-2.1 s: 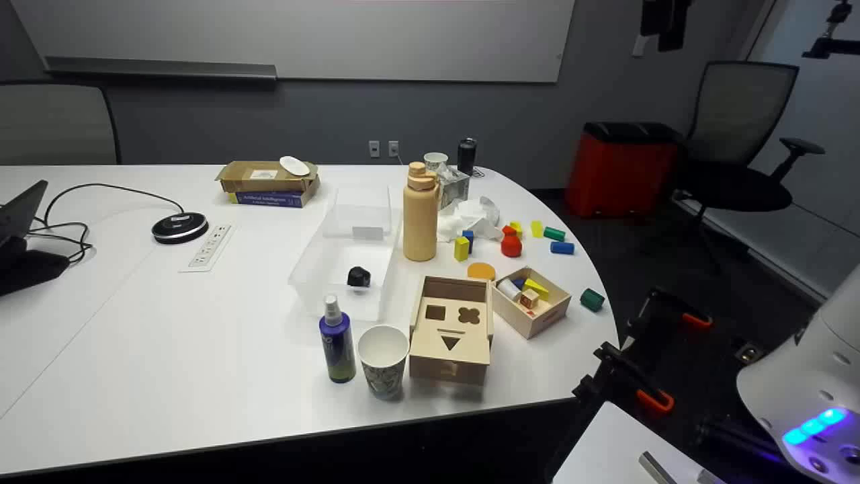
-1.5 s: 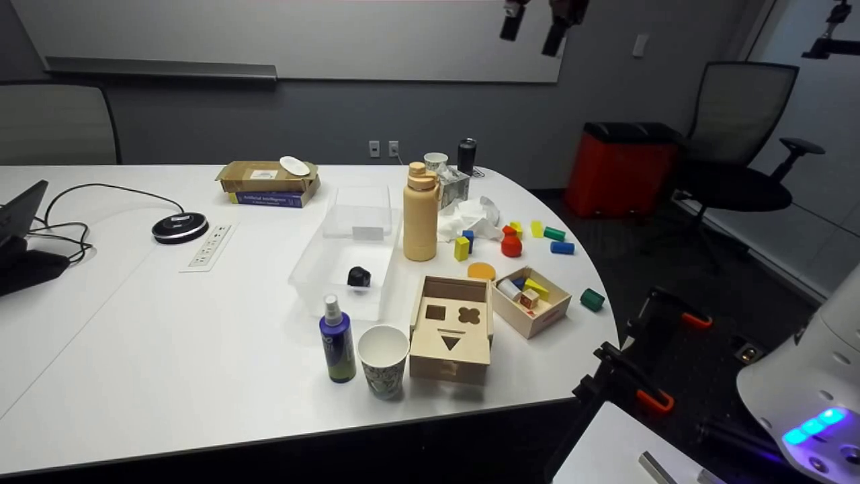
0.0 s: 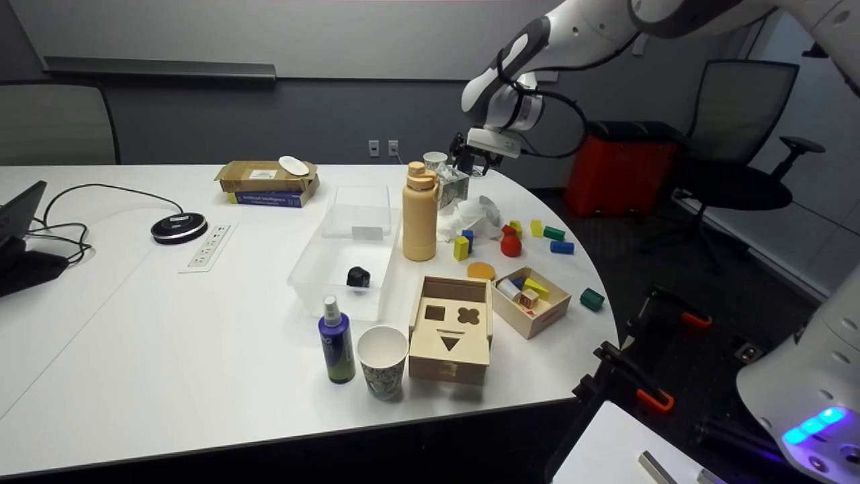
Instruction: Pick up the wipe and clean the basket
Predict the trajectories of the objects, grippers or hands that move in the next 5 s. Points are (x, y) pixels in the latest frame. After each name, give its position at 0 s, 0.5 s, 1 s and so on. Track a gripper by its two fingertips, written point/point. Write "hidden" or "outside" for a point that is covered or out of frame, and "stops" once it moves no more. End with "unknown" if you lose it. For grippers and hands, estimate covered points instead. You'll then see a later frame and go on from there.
white crumpled wipe: (469, 219) (469, 219) (468, 220) (467, 218) (451, 178) (401, 151) (366, 179) (383, 235) (390, 261) (383, 266) (382, 272)
gripper: (484, 172)/(457, 166) (484, 209)/(458, 203) (476, 218)/(464, 215) (469, 208)/(468, 208) (458, 168)/(458, 168) (405, 117)/(405, 117) (354, 149)/(353, 148) (399, 205)/(398, 205) (389, 220)/(388, 219) (375, 229)/(374, 228) (391, 252)/(390, 252)

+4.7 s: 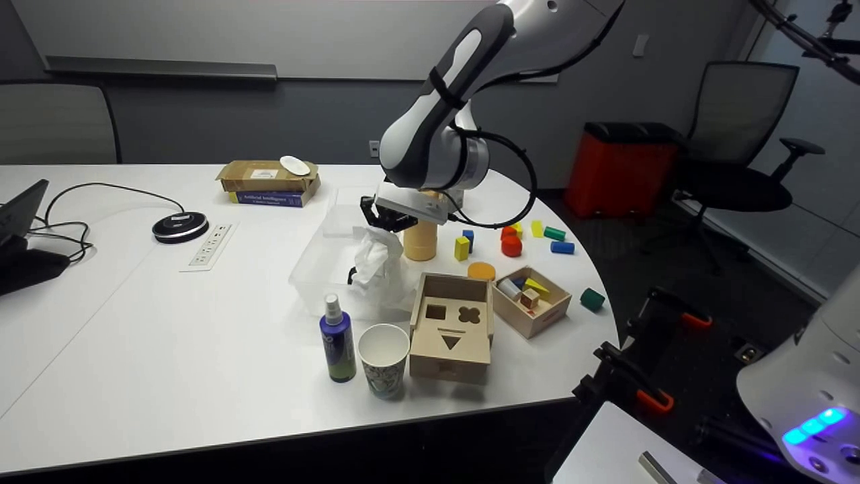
white crumpled wipe: (380, 268) (382, 274) (384, 280) (385, 286) (383, 283) (379, 279) (370, 269) (366, 264) (372, 270) (374, 276) (373, 277)
clear plastic bin: (349, 259) (356, 261) (362, 262) (368, 263) stops
gripper: (378, 239)/(377, 238) (397, 254)/(396, 254) (392, 246)/(391, 246) (394, 256)/(393, 255) (392, 274)/(391, 274) (392, 256)/(391, 256) (382, 246)/(381, 246) (383, 251)/(382, 250) (381, 255)/(381, 254) (384, 267)/(383, 267) (379, 270)/(378, 269)

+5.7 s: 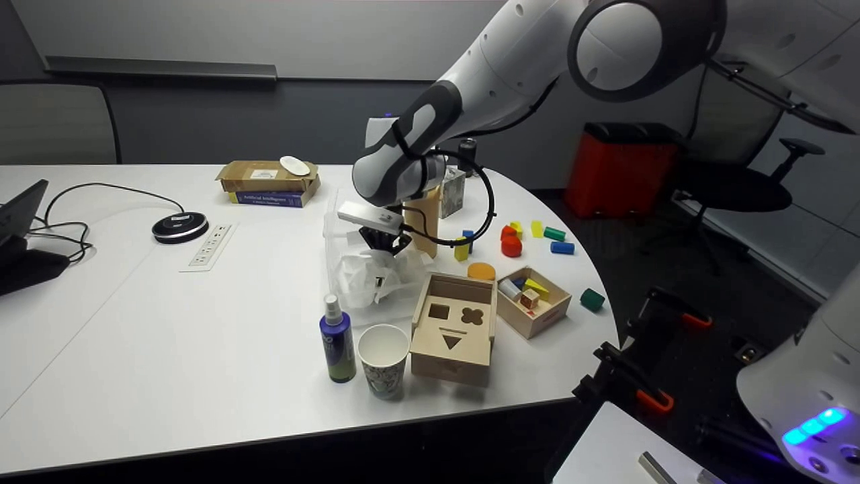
white crumpled wipe: (371, 278) (372, 284) (363, 281) (365, 280) (358, 262) (342, 218) (361, 108) (484, 94) (488, 132) (483, 173) (480, 206)
gripper: (385, 264)/(385, 264) (387, 274)/(386, 274) (372, 263)/(371, 263) (383, 266)/(382, 265) (375, 253)/(374, 252) (364, 196)/(363, 195) (389, 85)/(389, 85) (505, 71)/(505, 70) (527, 142)/(527, 141) (504, 163)/(503, 163) (497, 165)/(486, 157)

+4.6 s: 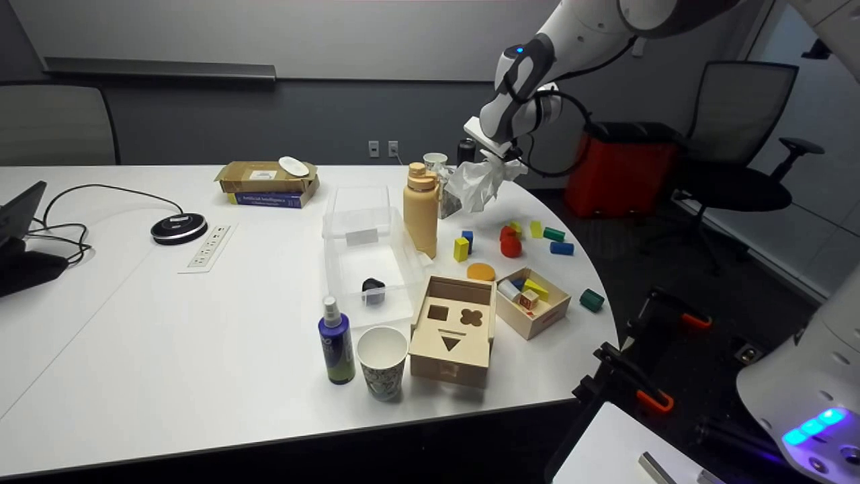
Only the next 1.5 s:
white crumpled wipe: (482, 182) (479, 209) (478, 218) (478, 218)
gripper: (501, 163)/(500, 162) (497, 164)/(484, 155) (489, 142)/(467, 126) (477, 108)/(453, 90)

